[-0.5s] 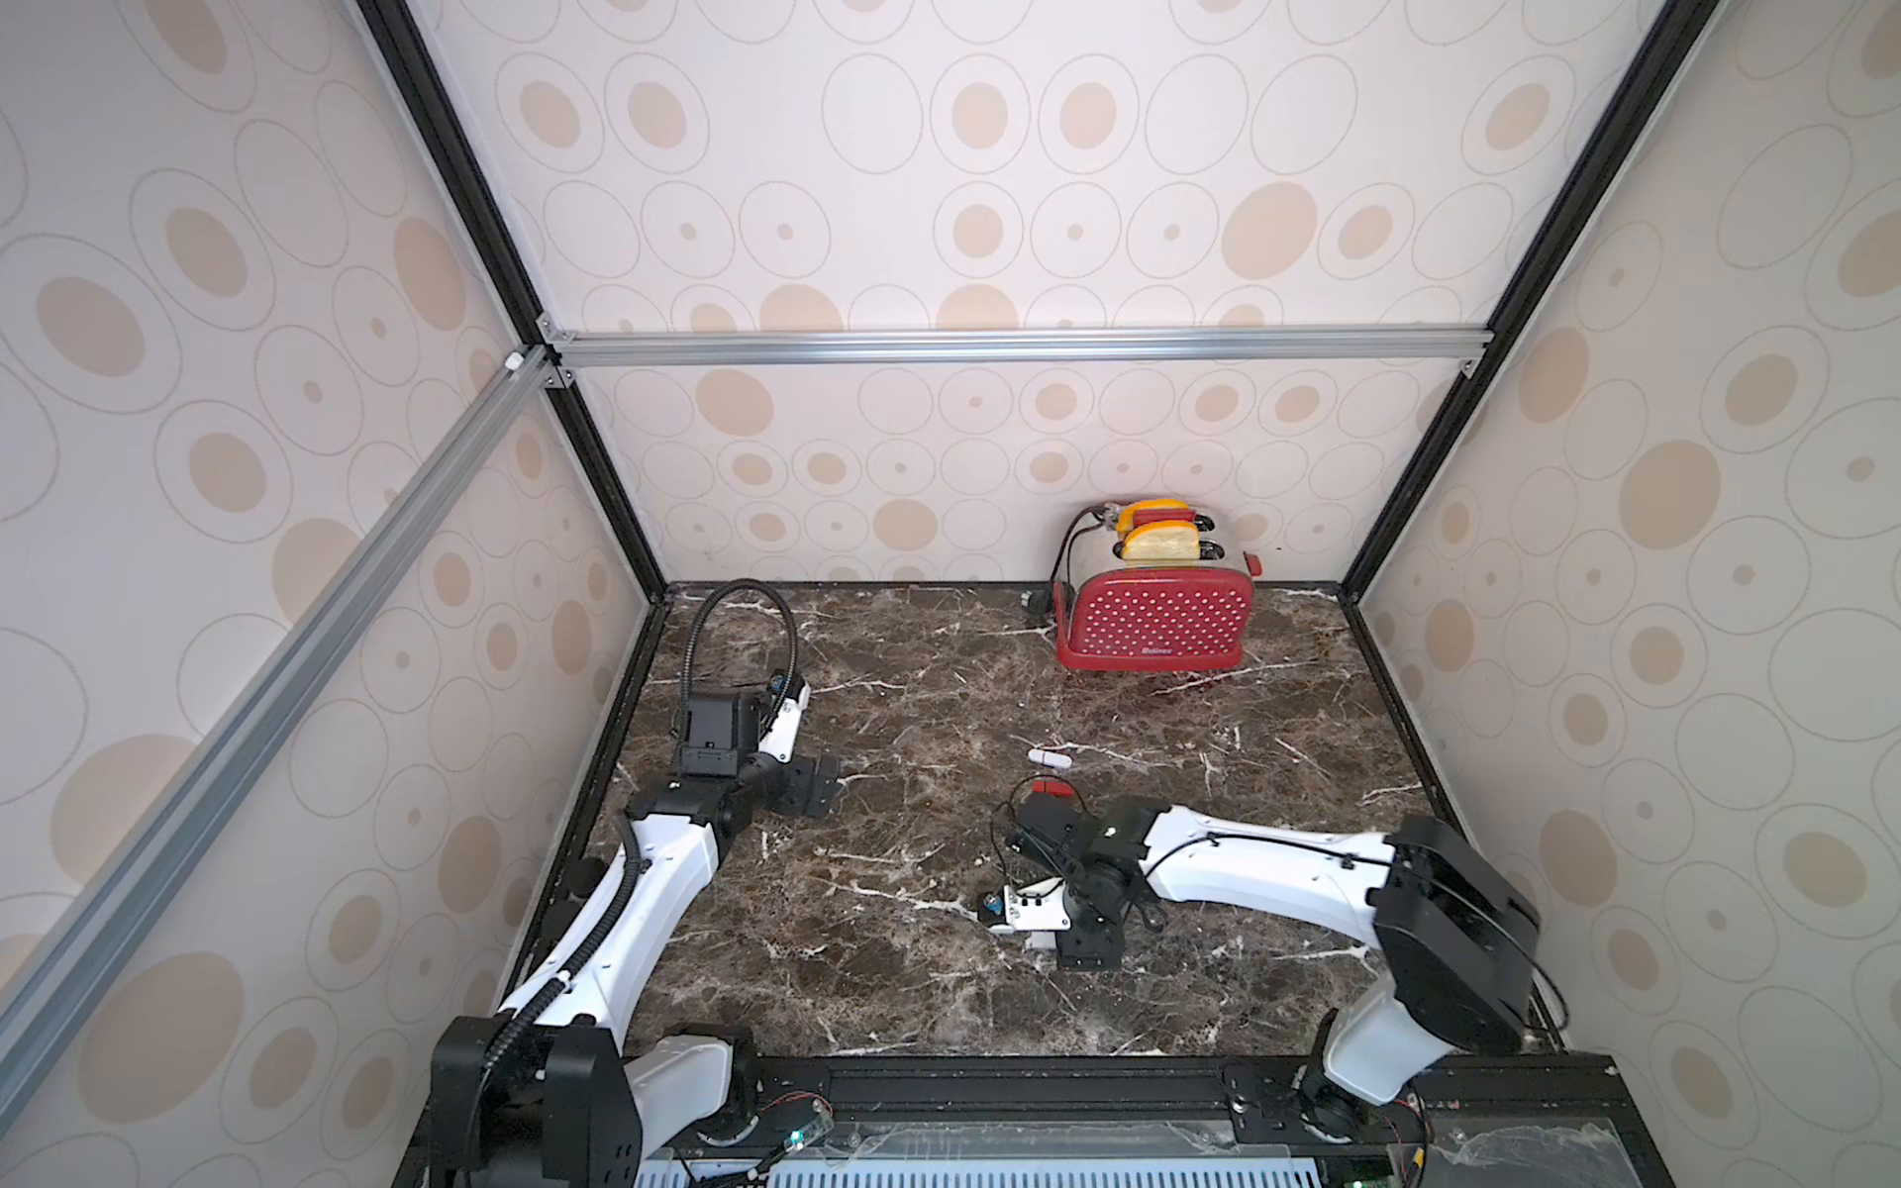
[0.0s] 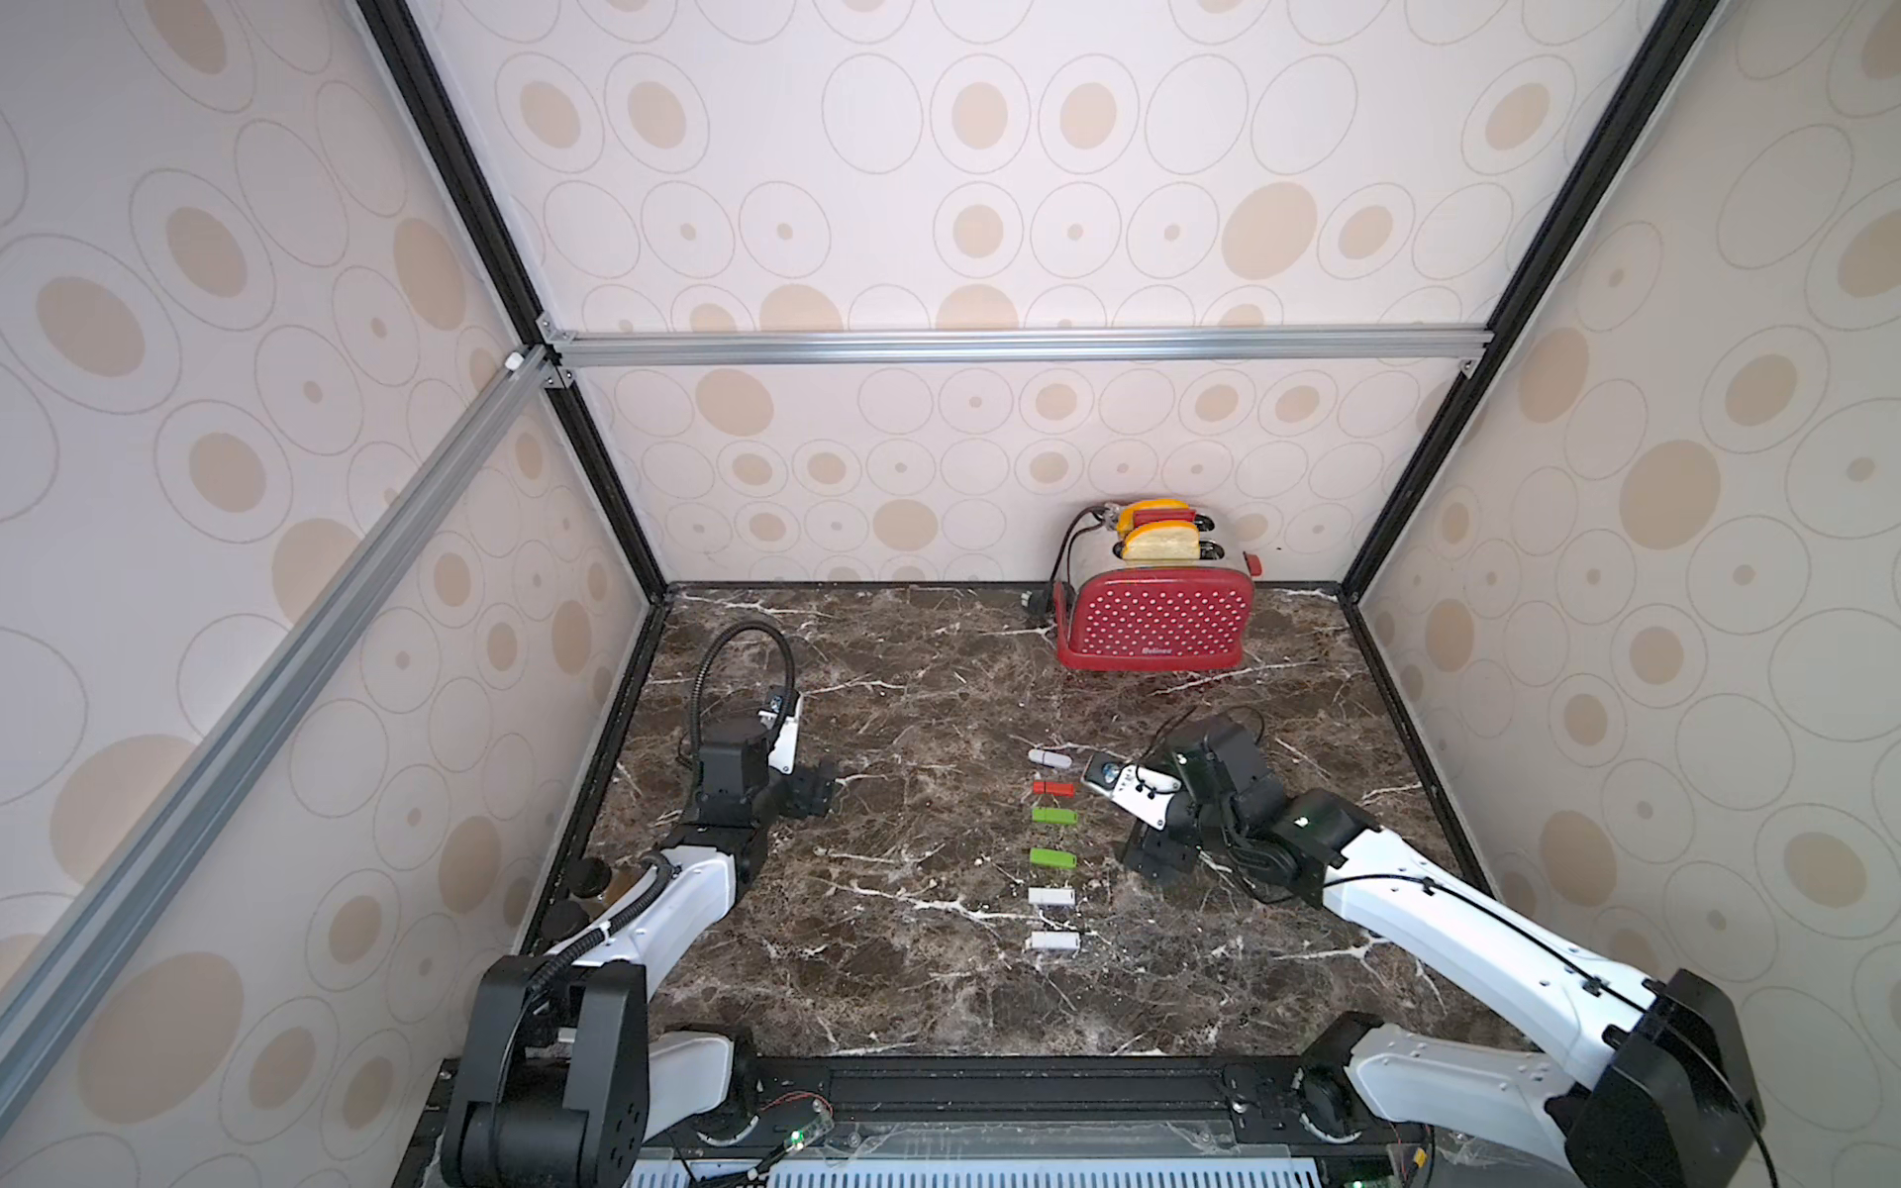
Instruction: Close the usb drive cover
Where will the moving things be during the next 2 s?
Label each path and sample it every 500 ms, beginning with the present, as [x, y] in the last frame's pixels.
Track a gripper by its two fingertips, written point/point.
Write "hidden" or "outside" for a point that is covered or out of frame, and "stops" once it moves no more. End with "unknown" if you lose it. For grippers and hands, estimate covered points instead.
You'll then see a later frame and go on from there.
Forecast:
left gripper: [766, 695]/[799, 695] [751, 695]/[784, 695] [728, 698]/[757, 698] stops
right gripper: [1081, 784]/[1093, 760] [1227, 716]/[1254, 710] [1271, 704]/[1301, 704] stops

